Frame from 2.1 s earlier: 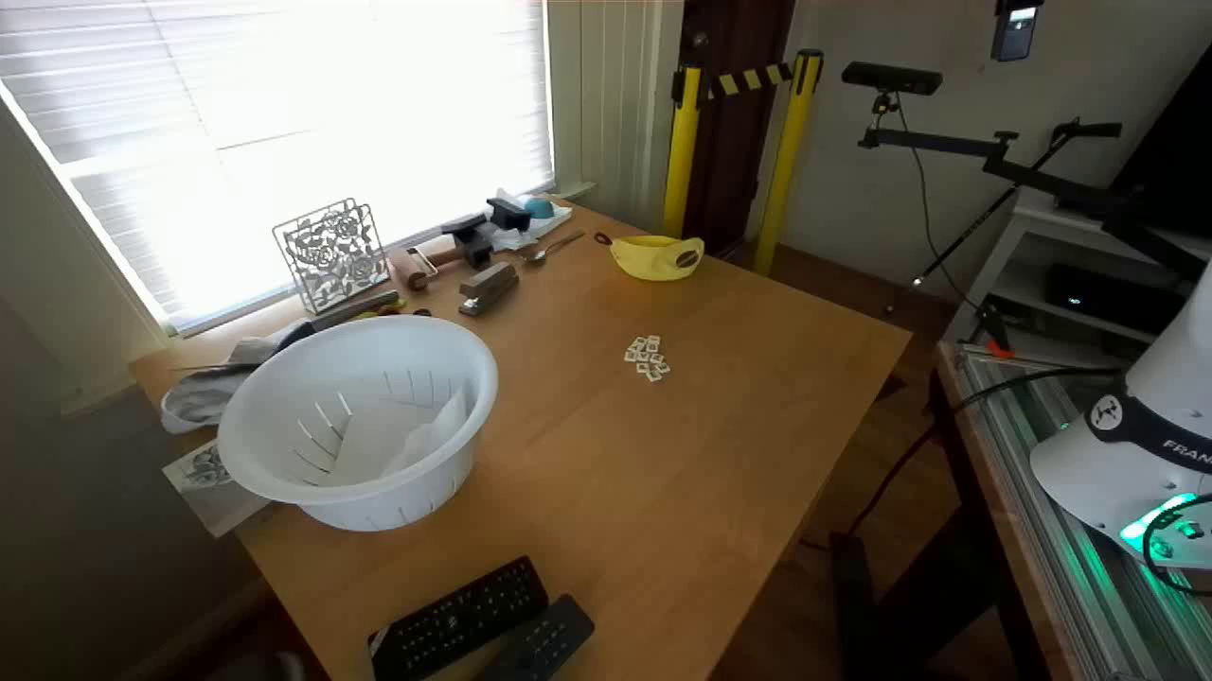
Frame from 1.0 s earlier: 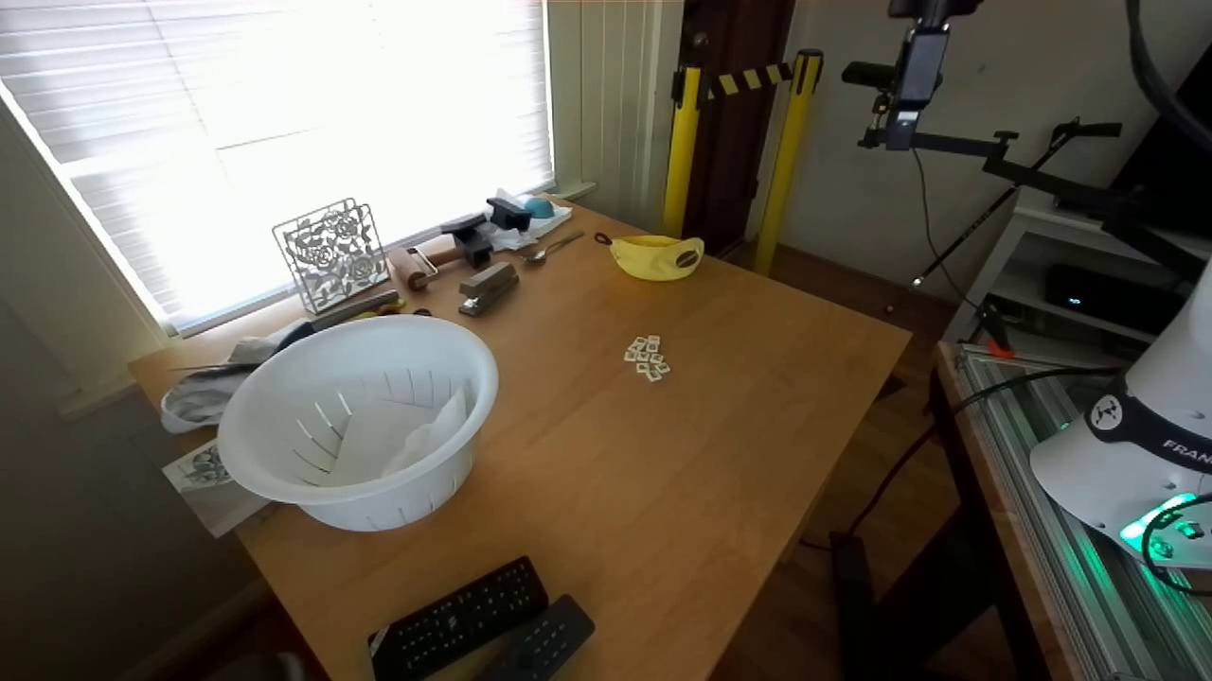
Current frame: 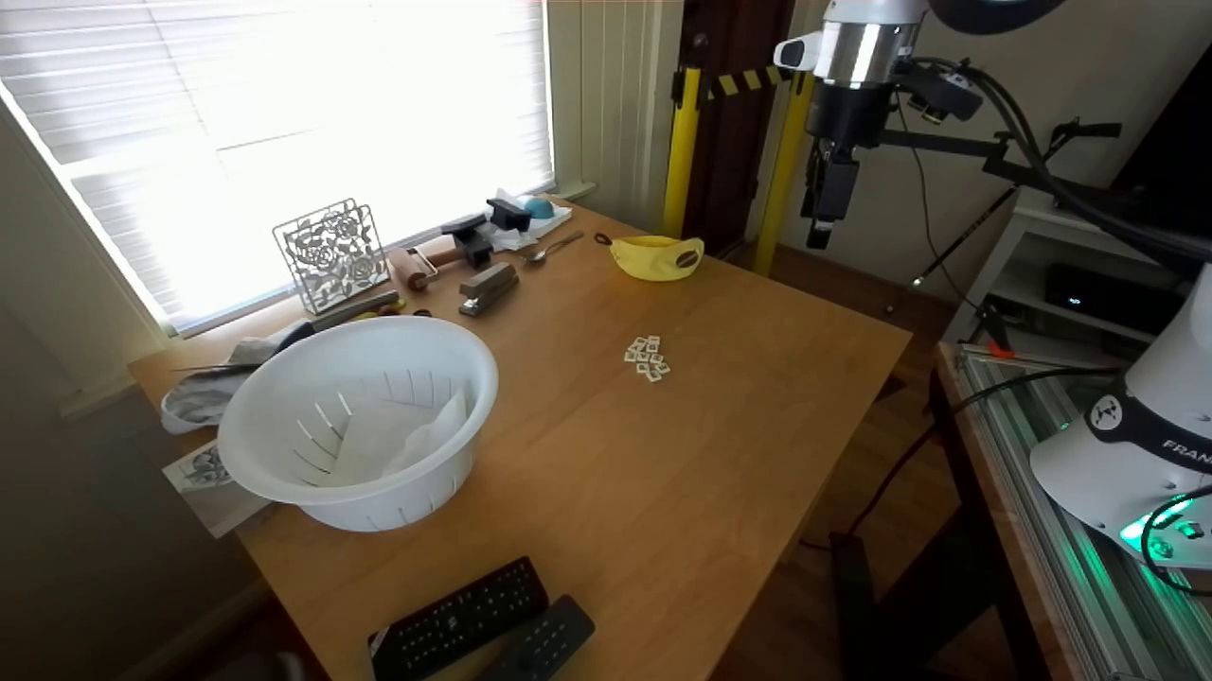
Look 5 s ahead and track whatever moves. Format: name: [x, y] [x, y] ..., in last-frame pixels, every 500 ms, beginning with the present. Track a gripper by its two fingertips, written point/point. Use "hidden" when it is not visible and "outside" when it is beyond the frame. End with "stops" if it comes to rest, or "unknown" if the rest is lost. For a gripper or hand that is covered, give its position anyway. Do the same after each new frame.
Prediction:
gripper: [809, 216]/[814, 244] [788, 218]/[787, 245] [752, 265]/[747, 292] [716, 304]/[711, 331] [682, 326]/[678, 356] [652, 355]/[649, 372] [646, 364]/[646, 365] [642, 366]/[642, 366] [638, 367]/[638, 367] [632, 371]/[632, 372] [627, 375]/[627, 375]

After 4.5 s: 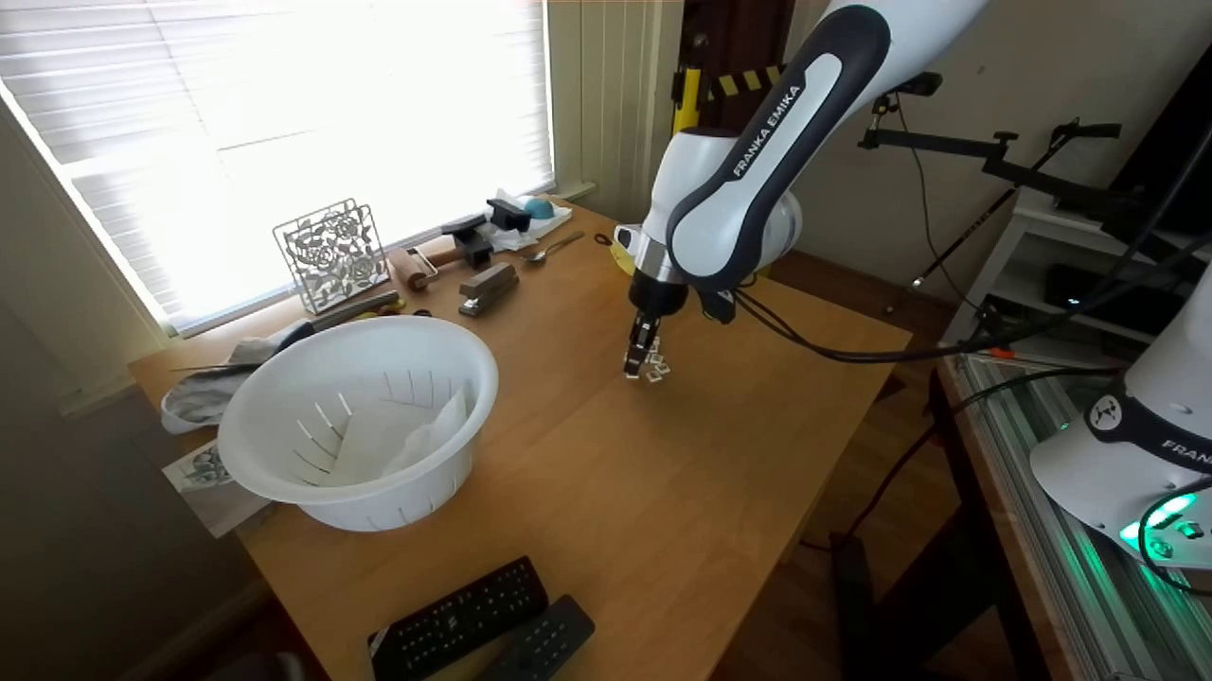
gripper: [631, 372]/[631, 372] [627, 375]/[627, 376] [622, 367]/[622, 367] [648, 367]/[648, 367] [662, 364]/[662, 364] [662, 364]/[662, 365] [660, 378]/[660, 379] [657, 377]/[657, 378] stops

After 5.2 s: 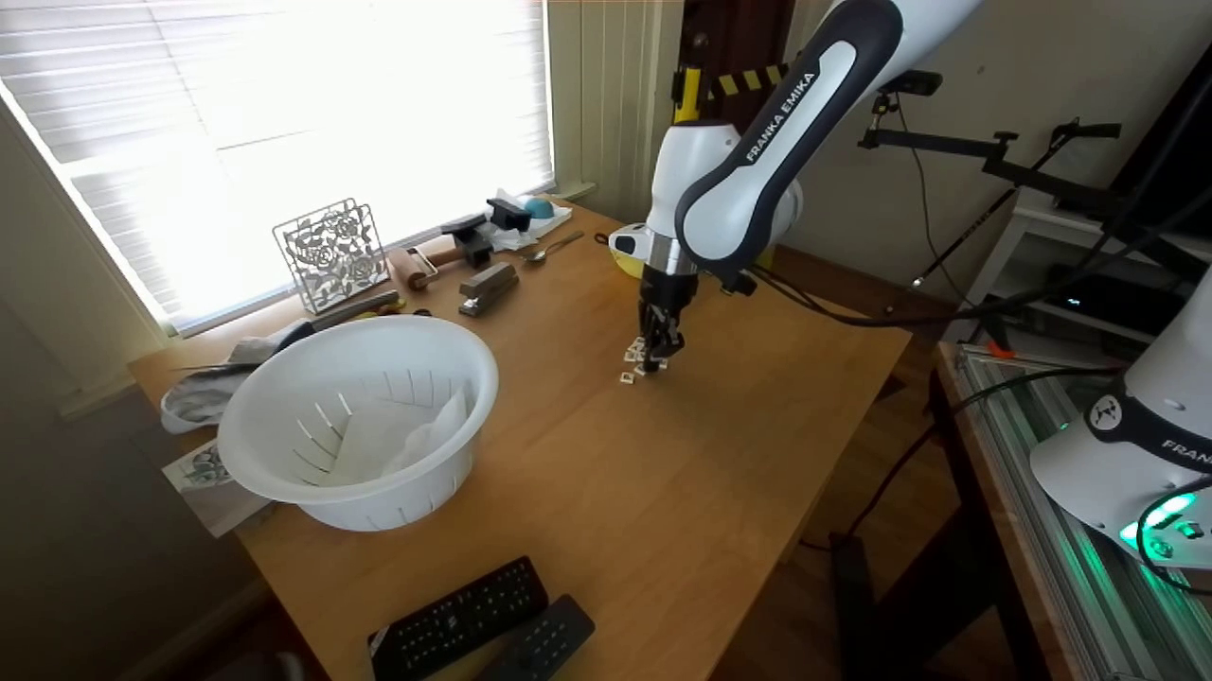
gripper: [651, 370]/[651, 370] [648, 370]/[648, 370] [644, 369]/[644, 369] [643, 369]/[644, 369] [643, 369]/[643, 369] [642, 369]/[642, 369] [642, 369]/[642, 369] [640, 370]/[640, 371] [640, 371]/[640, 371] [634, 356]/[634, 357] [638, 345]/[638, 345]

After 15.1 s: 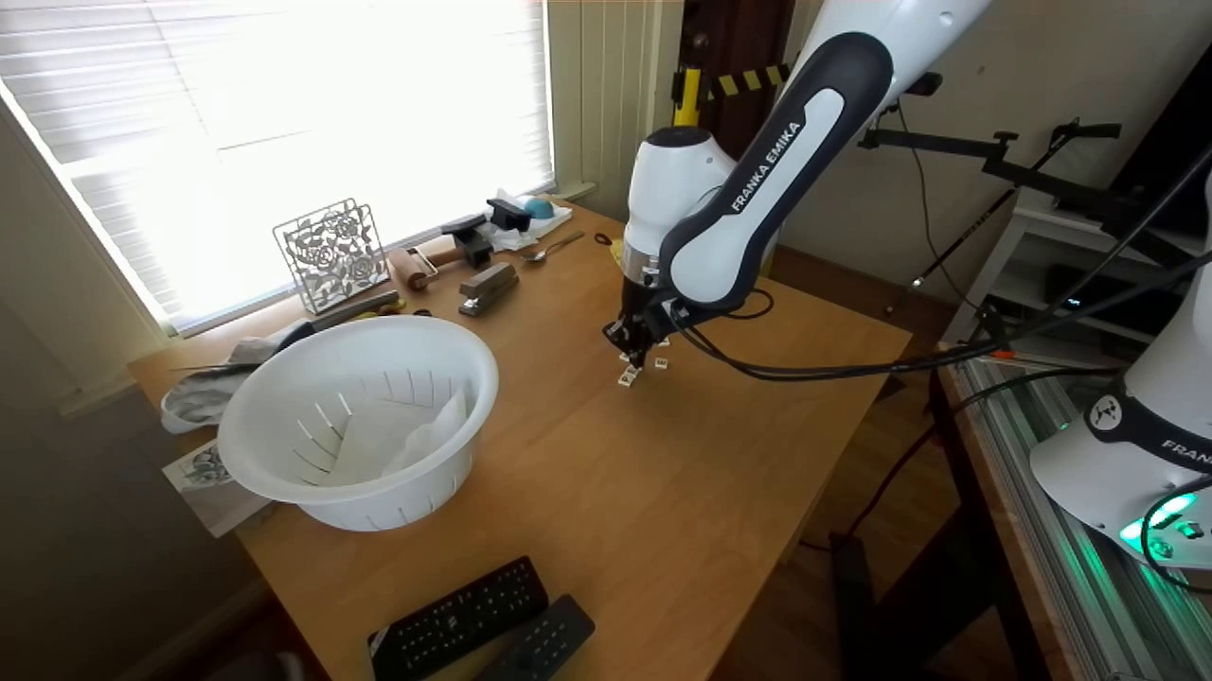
gripper: [636, 364]/[636, 364] [635, 365]/[635, 365] [633, 358]/[633, 358] [630, 339]/[630, 339] [635, 330]/[634, 330] [644, 331]/[643, 331] [643, 337]/[642, 337] [634, 339]/[634, 339] [634, 339]/[634, 339] [640, 341]/[640, 341] [653, 346]/[653, 346]

